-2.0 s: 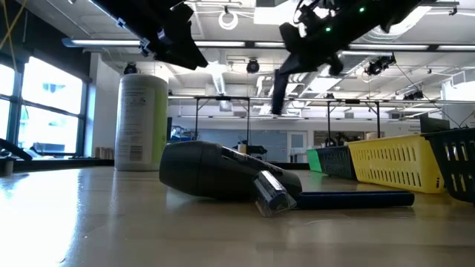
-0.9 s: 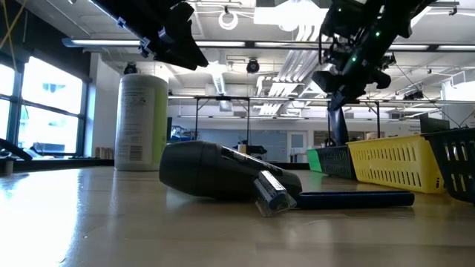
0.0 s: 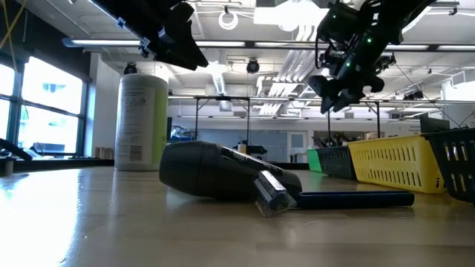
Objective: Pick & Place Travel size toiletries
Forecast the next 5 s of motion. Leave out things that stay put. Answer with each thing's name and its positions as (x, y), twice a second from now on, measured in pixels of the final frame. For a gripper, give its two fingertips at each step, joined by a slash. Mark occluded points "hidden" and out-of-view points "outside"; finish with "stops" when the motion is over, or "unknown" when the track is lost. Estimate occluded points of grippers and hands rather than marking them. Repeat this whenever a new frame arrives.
blue disposable razor: (334, 197) (334, 197) (334, 197) (334, 197) (334, 197) (334, 197) (334, 197) (334, 197) (334, 197) (334, 197) (344, 192)
robot's left gripper: (196, 66)/(206, 65) (196, 66)/(206, 65) (197, 67)/(207, 65) (202, 73)/(210, 67) (203, 75)/(211, 70) stops
robot's right gripper: (322, 112)/(333, 111) (295, 97)/(299, 98) (279, 69)/(279, 72) (282, 49)/(282, 52) (292, 18)/(292, 19) outside (371, 136)/(371, 136) (356, 145)/(346, 147) (370, 164)/(344, 164) (371, 184)/(345, 181) (359, 232)/(338, 221)

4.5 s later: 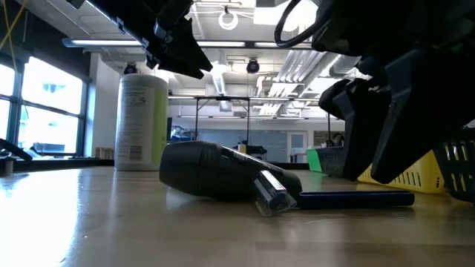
blue disposable razor: (334, 197) (344, 192) (355, 187) (364, 140) (382, 85) (404, 112) (404, 132) hidden hidden hidden hidden
robot's left gripper: (202, 76)/(210, 71) (201, 77)/(209, 73) (201, 78)/(209, 73) (199, 80)/(207, 76) (197, 82)/(205, 78) (197, 82)/(204, 78) (197, 82)/(204, 78) (197, 83)/(204, 79) (197, 90)/(205, 86) (194, 84)/(199, 81) (162, 89)/(161, 88)
robot's right gripper: (371, 184)/(345, 181) (359, 232)/(338, 221) (350, 229)/(345, 227) (378, 129)/(373, 131) (384, 89)/(382, 90) (409, 113)/(409, 113) (410, 117)/(413, 117) (378, 107)/(380, 107) (324, 59)/(323, 60) (322, 59)/(322, 59) (308, 63)/(308, 63)

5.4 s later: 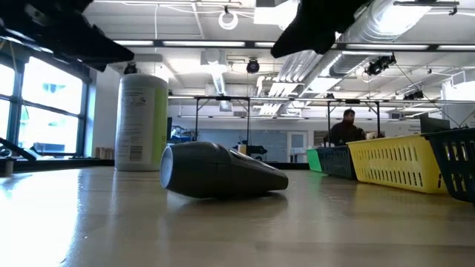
dark gray bottle: (223, 171) (223, 171) (223, 171) (223, 171) (223, 171) (223, 171) (229, 171) (227, 171) (235, 163) (295, 57) (414, 12)
robot's left gripper: (133, 57)/(131, 56) (104, 47)/(101, 47) (95, 31)/(91, 30) (94, 37)/(91, 34) (93, 48)/(89, 46) stops
robot's right gripper: (273, 53)/(273, 53) (253, 60)/(253, 60) (230, 70)/(230, 70) (219, 94)/(219, 94) (200, 78)/(200, 82) (200, 105)/(203, 120) (215, 205)/(212, 193) (208, 203)/(207, 193) (206, 197)/(206, 190) (251, 53)/(250, 79) (425, 6)/(409, 41)

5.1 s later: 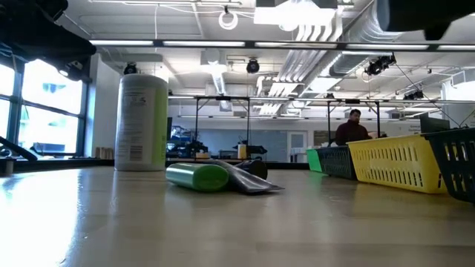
dark gray bottle: (439, 7) (471, 39) hidden hidden hidden hidden hidden hidden hidden hidden hidden
robot's left gripper: (93, 51)/(90, 48) (93, 51)/(90, 48) (93, 51)/(90, 48) (93, 51)/(90, 48) (93, 52)/(90, 49) (93, 52)/(90, 49) (90, 76)/(87, 74) (99, 49)/(95, 48) (100, 43)/(97, 42) (101, 38)/(98, 37) (101, 34)/(98, 33)
robot's right gripper: (450, 7)/(431, 41) outside outside outside outside outside (284, 22)/(289, 37) (264, 79)/(271, 85) (242, 70)/(248, 79) (239, 107)/(247, 115) (241, 140)/(251, 147)

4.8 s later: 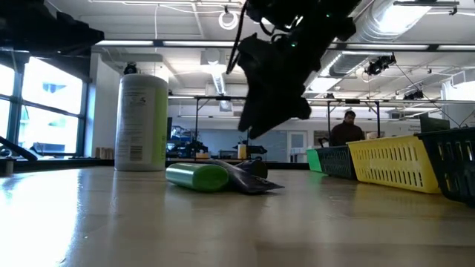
black toiletry tube: (246, 171) (246, 171) (246, 171) (246, 171) (246, 171) (246, 171) (247, 171) (249, 172) (259, 157) (280, 118) (297, 88)
robot's right gripper: (239, 130)/(248, 137) (244, 150)/(255, 156) (237, 119)/(244, 126) (238, 98)/(238, 98) (236, 118)/(242, 121) (226, 136)/(247, 140) (232, 173)/(252, 172) (234, 178)/(251, 177) (239, 172)/(248, 171) (259, 116)/(267, 117) (307, 94)/(312, 93)

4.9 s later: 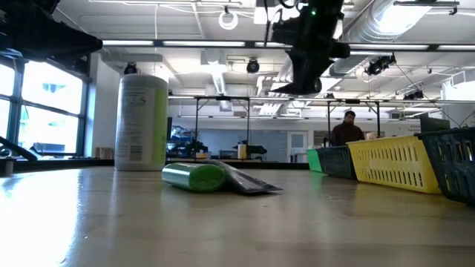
robot's left gripper: (100, 44)/(97, 43) (100, 45)/(97, 43) (100, 45)/(97, 43) (100, 43)/(97, 42) (100, 42)/(97, 43) (100, 42)/(97, 42) (102, 26)/(99, 26) (101, 34)/(98, 33) (99, 50)/(96, 48) (98, 53)/(95, 52) (98, 56)/(94, 54)
robot's right gripper: (301, 91)/(307, 91) (333, 124)/(338, 123) (334, 133)/(343, 132) (322, 124)/(333, 125) (270, 46)/(272, 53) (255, 1)/(256, 5) outside outside (250, 4)/(251, 8) (234, 45)/(235, 48) (238, 55)/(239, 58)

